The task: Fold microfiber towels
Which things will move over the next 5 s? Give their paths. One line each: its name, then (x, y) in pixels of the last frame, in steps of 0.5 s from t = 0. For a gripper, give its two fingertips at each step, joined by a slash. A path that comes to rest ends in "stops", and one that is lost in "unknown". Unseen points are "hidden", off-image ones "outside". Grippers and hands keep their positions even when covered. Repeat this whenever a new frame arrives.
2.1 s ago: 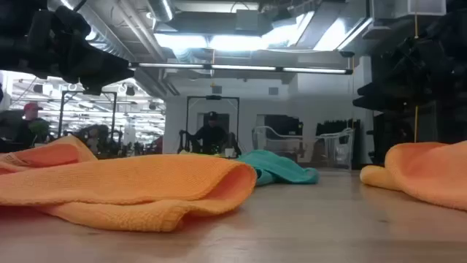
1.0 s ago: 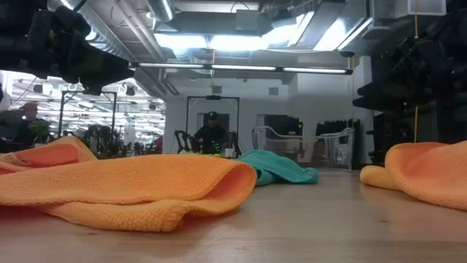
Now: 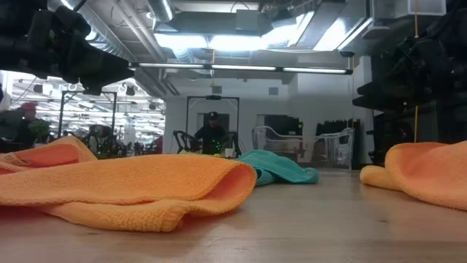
teal microfiber towel: (267, 169) (267, 169) (267, 169) (267, 169) (267, 169) (267, 169) (267, 169) (267, 167) (269, 147) (270, 135) (269, 136)
robot's left gripper: (132, 73)/(127, 65) (132, 70)/(128, 62) (133, 66)/(128, 55) (133, 62)/(129, 51) (135, 57)/(132, 46) (171, 53)/(169, 45) (204, 66)/(202, 61) (205, 67)/(204, 62) (221, 23)/(221, 15) (272, 38)/(279, 30) (268, 56)/(280, 54)
robot's right gripper: (353, 95)/(349, 105) (357, 81)/(348, 93) (353, 50)/(346, 65) (345, 69)/(342, 83) (342, 54)/(333, 69) (315, 103)/(305, 112) (318, 185)/(303, 183) (309, 188)/(307, 187) (284, 75)/(284, 75) (279, 69)/(279, 69) (279, 68)/(279, 69)

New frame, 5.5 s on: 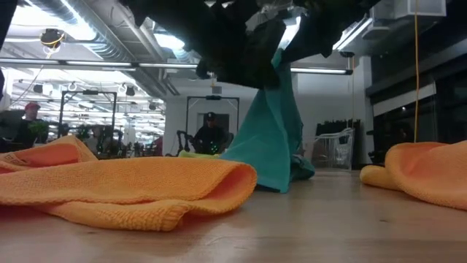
teal microfiber towel: (269, 137) (269, 137) (269, 137) (262, 126) (255, 112) (247, 98) (227, 66) (222, 81) (219, 127) (224, 143) (221, 158)
robot's left gripper: (263, 86)/(275, 84) (259, 128)/(273, 124) (260, 183)/(274, 185) (267, 189)/(280, 193) (276, 149)/(276, 149) (211, 24)/(211, 24) outside outside (170, 67)/(170, 67) (166, 95)/(166, 95) (143, 132)/(144, 133)
robot's right gripper: (277, 66)/(277, 66) (276, 65)/(276, 65) (276, 65)/(276, 65) (277, 66)/(277, 66) (279, 68)/(279, 68) (278, 26)/(278, 26) outside (323, 15)/(323, 15) (294, 93)/(294, 93) (286, 120)/(286, 120) (291, 156)/(292, 156)

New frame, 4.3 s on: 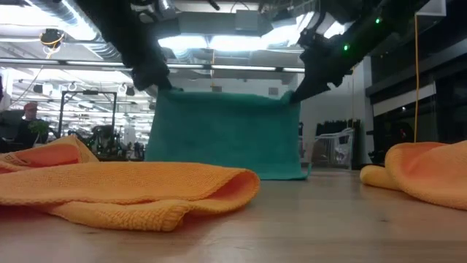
teal microfiber towel: (225, 136) (223, 155) (219, 163) (217, 167) (218, 167) (221, 168) (227, 172) (228, 176) (224, 179) stops
orange microfiber towel: (118, 189) (118, 189) (118, 189) (118, 189) (119, 190) (121, 193) (122, 198) (116, 202) (106, 204) (42, 174) (64, 186)
robot's left gripper: (169, 87)/(169, 87) (150, 122)/(150, 122) (145, 130)/(146, 134) (182, 118)/(184, 119) (165, 167)/(165, 172) (225, 181)/(227, 176) (206, 123)/(208, 120) (206, 156)/(208, 156) (190, 144)/(191, 141) (58, 179)/(43, 185) (173, 82)/(167, 72)
robot's right gripper: (288, 105)/(288, 105) (290, 144)/(290, 144) (299, 152)/(298, 156) (286, 119)/(286, 128) (274, 169)/(280, 171) (241, 174)/(245, 173) (253, 131)/(256, 131) (271, 130)/(272, 133) (280, 117)/(276, 122) (289, 106)/(282, 112) (284, 108)/(277, 115)

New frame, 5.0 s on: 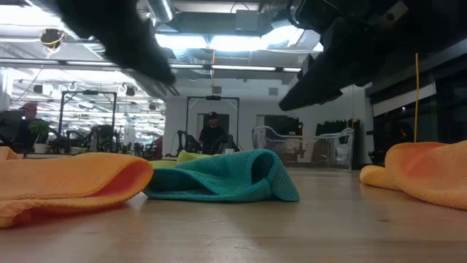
teal microfiber towel: (223, 179) (223, 179) (223, 179) (221, 180) (220, 181) (219, 182) (241, 142) (249, 134) (245, 153) (241, 172) (240, 175)
orange microfiber towel: (64, 186) (62, 175) (59, 167) stops
robot's left gripper: (173, 82)/(167, 72) (90, 184)/(77, 192) (144, 124)/(139, 126) (175, 105)/(161, 98) (172, 173)/(149, 186) (165, 200)/(152, 212) (178, 151)/(178, 151) outside (211, 115)/(211, 115) (212, 138)/(210, 141) (203, 105)/(201, 109)
robot's right gripper: (284, 108)/(277, 115) (288, 120)/(280, 126) (288, 119)/(280, 125) (279, 91)/(267, 99) (265, 175)/(244, 172) (259, 218)/(251, 207) (268, 159)/(267, 159) (291, 19)/(290, 20) (265, 146)/(265, 146) (261, 159)/(262, 158) (271, 138)/(273, 138)

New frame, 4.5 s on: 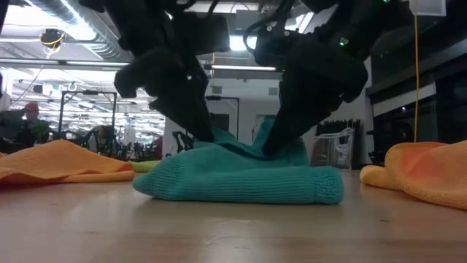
teal microfiber towel: (241, 172) (240, 175) (239, 177) (239, 180) (239, 180) (240, 178) (238, 176) (234, 174) (230, 173) (241, 159) (284, 121)
robot's left gripper: (212, 138)/(210, 141) (203, 105)/(201, 109) (178, 105)/(171, 102) (158, 131)/(150, 137) (138, 100)/(134, 108) (142, 101)/(139, 109) (146, 101)/(144, 108) (147, 101)/(144, 108) (147, 101)/(145, 108) (148, 101)/(146, 108) (152, 101)/(150, 107)
robot's right gripper: (261, 159)/(262, 158) (271, 138)/(273, 138) (280, 129)/(279, 134) (259, 146)/(258, 150) (233, 170)/(228, 171) (255, 201)/(244, 196) (249, 200)/(241, 187) (235, 188)/(229, 173) (237, 217)/(237, 203) (238, 190)/(239, 190) (278, 86)/(278, 86)

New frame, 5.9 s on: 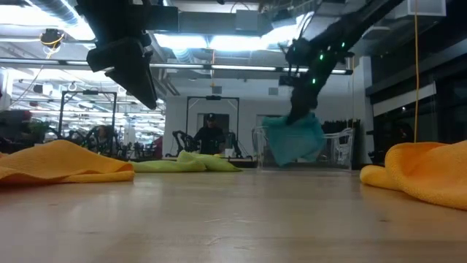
teal microfiber towel: (294, 139) (288, 145) (290, 152) (293, 163) stops
orange microfiber towel: (58, 165) (58, 165) (58, 165) (58, 165) (58, 165) (58, 165) (74, 170) (89, 174) (98, 177) stops
robot's left gripper: (155, 100)/(154, 107) (155, 100)/(154, 107) (155, 100)/(153, 107) (155, 100)/(154, 107) (154, 102)/(153, 108) (155, 103)/(156, 108) (114, 121)/(111, 124) (128, 174)/(133, 179) (196, 123)/(200, 118) (148, 145)/(143, 138) (131, 168)/(117, 167)
robot's right gripper: (284, 125)/(284, 125) (280, 132)/(280, 131) (289, 139)/(287, 137) (286, 110)/(287, 112) (296, 96)/(296, 107) (327, 73)/(320, 88) (342, 48)/(334, 63) (372, 52)/(359, 68) (368, 95)/(355, 107) (331, 95)/(327, 101) (330, 94)/(326, 100)

